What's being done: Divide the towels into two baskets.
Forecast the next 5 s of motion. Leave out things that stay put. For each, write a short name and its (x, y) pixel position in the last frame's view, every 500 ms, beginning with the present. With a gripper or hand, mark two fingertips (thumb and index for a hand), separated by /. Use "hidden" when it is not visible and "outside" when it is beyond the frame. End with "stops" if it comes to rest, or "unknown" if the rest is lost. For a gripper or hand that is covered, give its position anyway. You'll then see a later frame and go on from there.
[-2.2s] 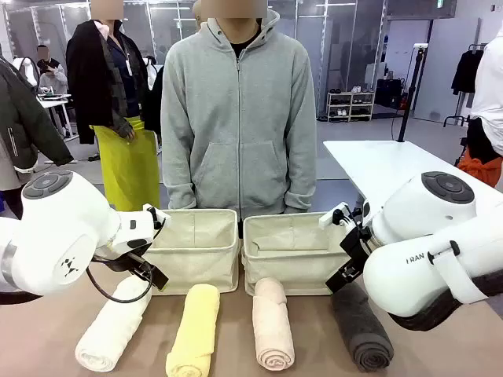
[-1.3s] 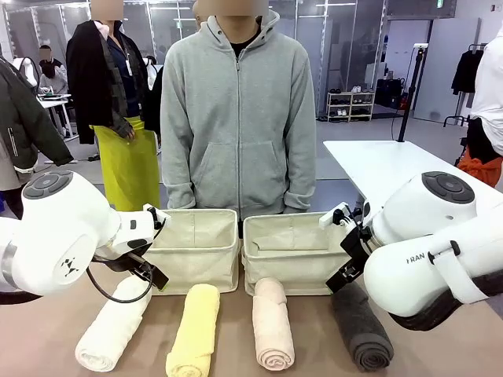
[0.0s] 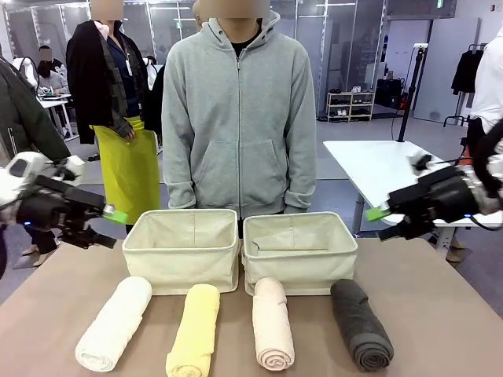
human hand: outside outside outside (204, 206)/(194, 218) (210, 194)/(195, 211) (207, 190)/(191, 210) (200, 191)/(184, 212) (195, 193)/(181, 216) (194, 195)/(181, 219) (195, 196)/(182, 220) (197, 197)/(184, 221)
robot's left gripper: (123, 220)/(115, 242) (26, 222)/(34, 253) outside outside outside outside (31, 222)/(25, 251) (84, 276)/(61, 294) (104, 295)/(76, 305) (129, 300)/(100, 306) (137, 314)/(107, 314)
robot's right gripper: (379, 236)/(370, 215) (479, 248)/(479, 215) outside stops

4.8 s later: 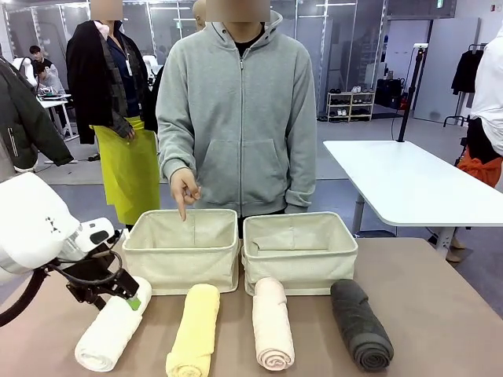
white rolled towel: (115, 324) (114, 324) (119, 321) (110, 298) (89, 294) (89, 289) (132, 255) (170, 222) (178, 220) (183, 225) (192, 247)
robot's left gripper: (136, 307)/(107, 309) (138, 320)/(112, 320) (137, 317)/(123, 316) (133, 294)/(120, 293) (103, 300)/(103, 289) (99, 303)/(102, 292) (129, 268)/(132, 257) (177, 230)/(182, 222) (185, 226)/(189, 219) (187, 232)/(193, 219) (188, 231)/(195, 215)

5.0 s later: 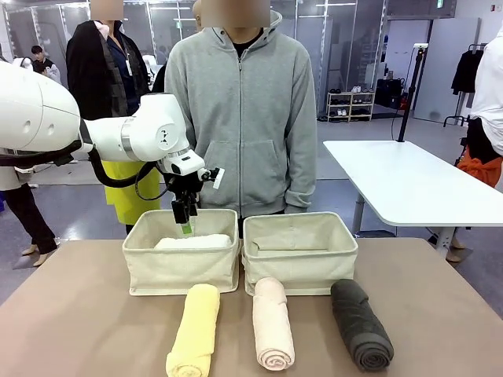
robot's left gripper: (188, 231)/(195, 215) (190, 231)/(196, 214) (190, 231)/(196, 215) (177, 207)/(179, 194) (117, 215)/(120, 215) (20, 242)/(27, 255) outside outside outside outside (61, 268)/(48, 288)

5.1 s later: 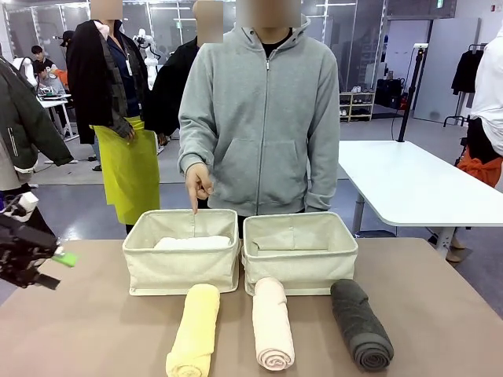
yellow rolled towel: (195, 333) (195, 333) (195, 333) (195, 333) (195, 333) (196, 332) (196, 317) (163, 286) (148, 279) (147, 267) (157, 230)
human hand: (210, 192)/(195, 213) (199, 191)/(186, 213) (194, 193)/(181, 215) (193, 196)/(181, 220) (194, 199)/(182, 223) stops
robot's left gripper: (74, 265)/(58, 285) (145, 268)/(122, 288) (185, 289)/(159, 306) (205, 309)/(177, 325) (210, 325)/(183, 339) (209, 333)/(196, 339) (211, 324)/(200, 329) (175, 287)/(167, 286) (140, 290)/(141, 280) (140, 290)/(142, 281) (149, 230)/(152, 221)

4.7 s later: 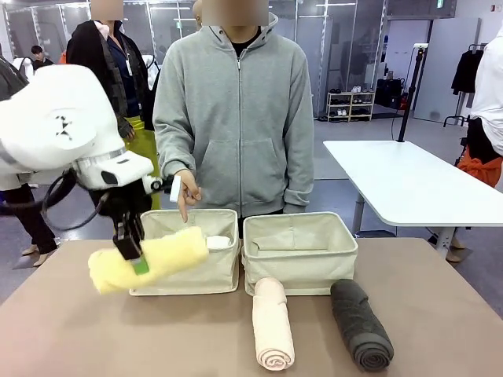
yellow rolled towel: (149, 260) (163, 210) (179, 224) (185, 237) (186, 246) (187, 251) hidden hidden hidden hidden hidden
human hand: (198, 197)/(186, 221) (197, 197)/(185, 221) (201, 194)/(195, 211) (207, 203)/(199, 218) outside outside outside outside outside outside outside
robot's left gripper: (144, 273)/(145, 263) (155, 218)/(159, 210) (172, 227)/(176, 219) (176, 243)/(182, 230) (176, 240)/(182, 224) (176, 239)/(184, 222) (177, 239)/(184, 222) (141, 205)/(147, 195) (53, 228)/(56, 233) outside (4, 273)/(8, 297)

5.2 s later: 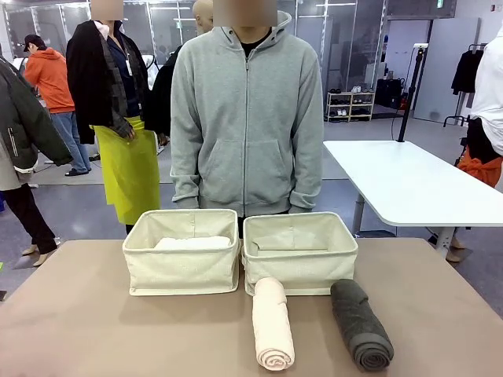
dark gray rolled towel: (361, 325) (361, 325) (361, 325) (361, 325) (361, 325) (361, 325) (361, 325) (360, 325) (359, 324) (360, 305) (353, 290)
human hand: outside (201, 185)/(186, 200) (202, 187)/(186, 205) (202, 191)/(188, 210) (201, 194)/(187, 215) (194, 196)/(182, 219) stops
robot's right gripper: outside outside outside (464, 282)/(450, 253) (409, 299)/(383, 281) (388, 307)/(357, 294) (374, 311)/(342, 300) (364, 321)/(339, 316) (355, 321)/(343, 319) (354, 300)/(340, 302) (340, 282)/(333, 294)

